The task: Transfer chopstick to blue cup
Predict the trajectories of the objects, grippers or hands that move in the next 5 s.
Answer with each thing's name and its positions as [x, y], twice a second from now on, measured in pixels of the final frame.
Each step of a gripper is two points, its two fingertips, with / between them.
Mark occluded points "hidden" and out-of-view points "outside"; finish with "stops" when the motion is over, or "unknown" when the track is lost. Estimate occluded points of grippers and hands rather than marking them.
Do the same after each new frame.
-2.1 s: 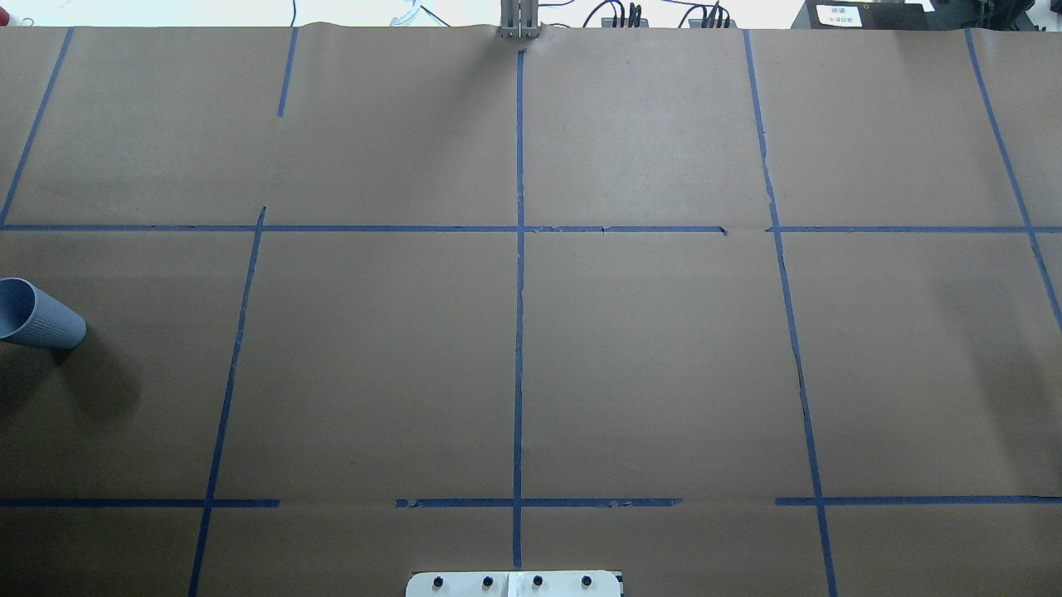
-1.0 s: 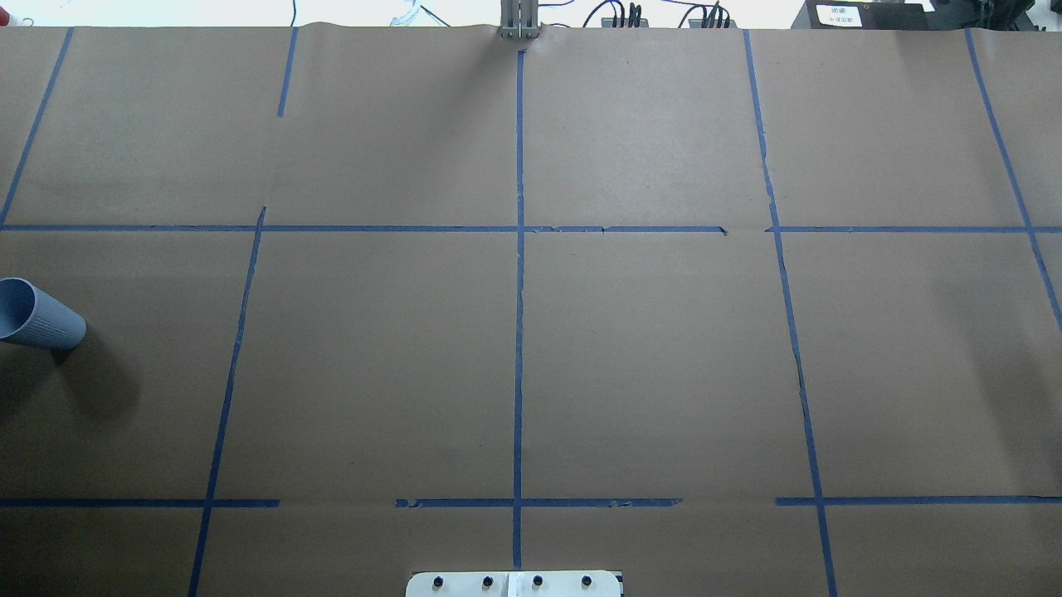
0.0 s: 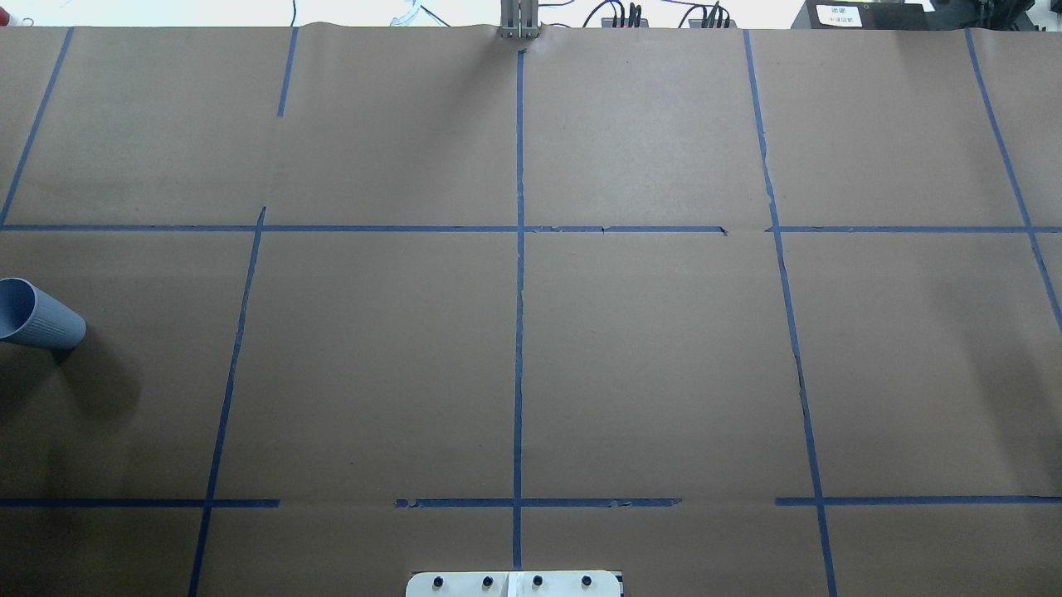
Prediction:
blue cup: [38, 315] [38, 315] [38, 315] [151, 307] [301, 296] [428, 290] [466, 304] [504, 317] [513, 322] stops
robot's left gripper: outside outside outside/[9, 309] [35, 303]/[38, 303] [264, 263]/[267, 262] [457, 302]/[460, 301] [485, 324]/[488, 323] [488, 335]/[494, 333] [478, 320]/[524, 305] [382, 280]/[453, 250] [332, 270]/[403, 238]

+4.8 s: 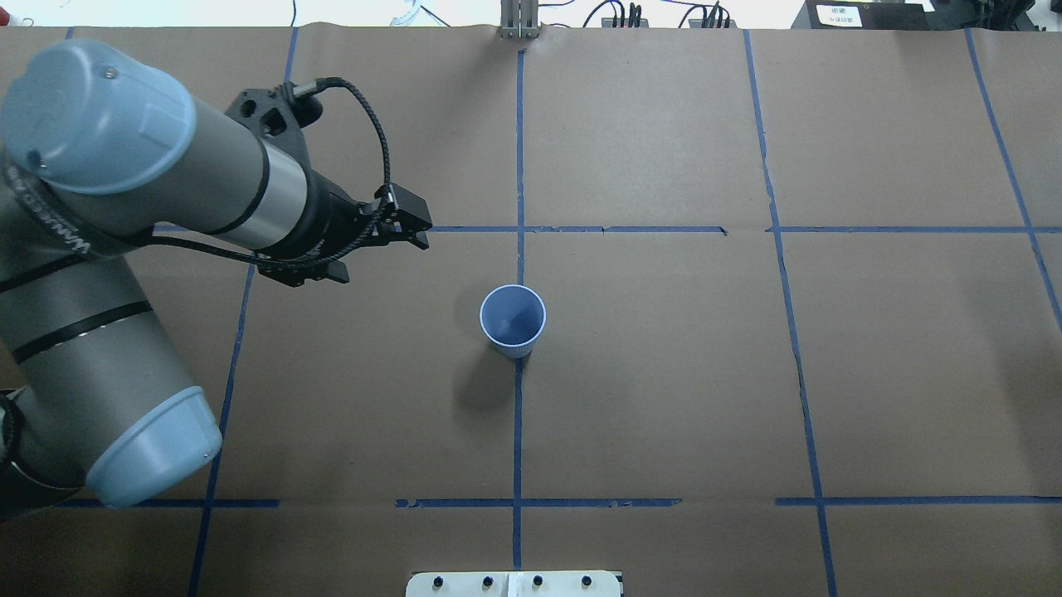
robot's left gripper: [342, 271]/[413, 240] [328, 269]/[399, 237] [322, 270]/[393, 238] [320, 271]/[392, 238] [320, 271]/[392, 238] [321, 271]/[393, 238] [321, 271]/[393, 238] [319, 272]/[391, 239] stops

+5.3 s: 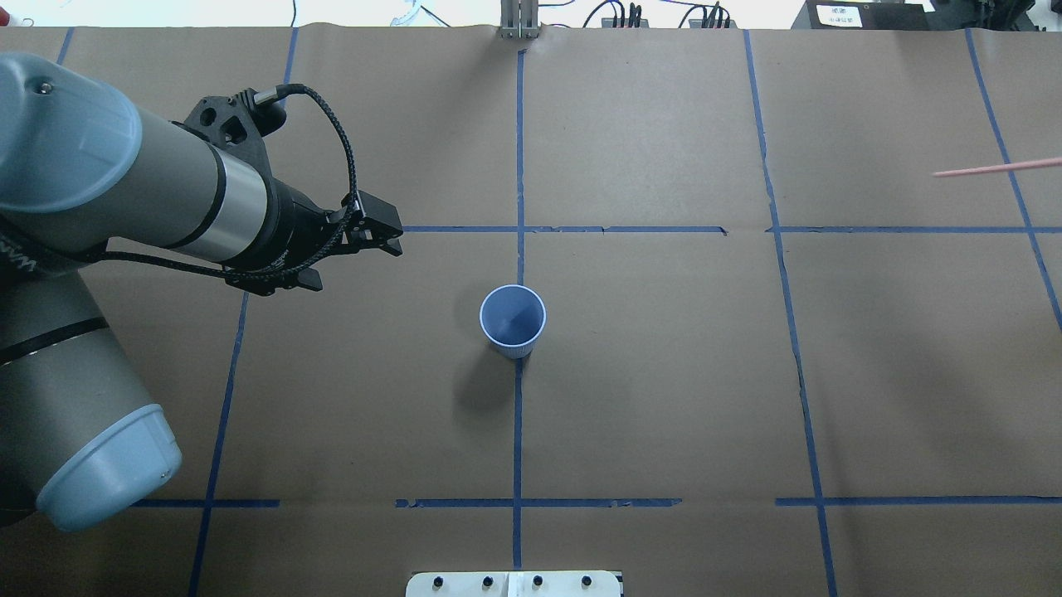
pink chopstick: [1020, 166] [861, 197] [702, 228] [567, 256] [542, 274] [534, 297] [542, 305] stops
robot's left gripper: [322, 279]/[393, 247] [319, 279]/[390, 247] [312, 277]/[383, 245] [310, 277]/[381, 245] [310, 279]/[380, 247] [306, 279]/[377, 248] [207, 287]/[282, 271] [76, 300]/[157, 298] outside/[3, 288] outside outside
robot's right gripper: outside [795, 166]/[801, 172] [622, 239]/[628, 245] [567, 247]/[573, 252] [541, 264]/[547, 269] [529, 275]/[547, 288] [641, 185]/[700, 243] [862, 113]/[918, 175] outside outside outside

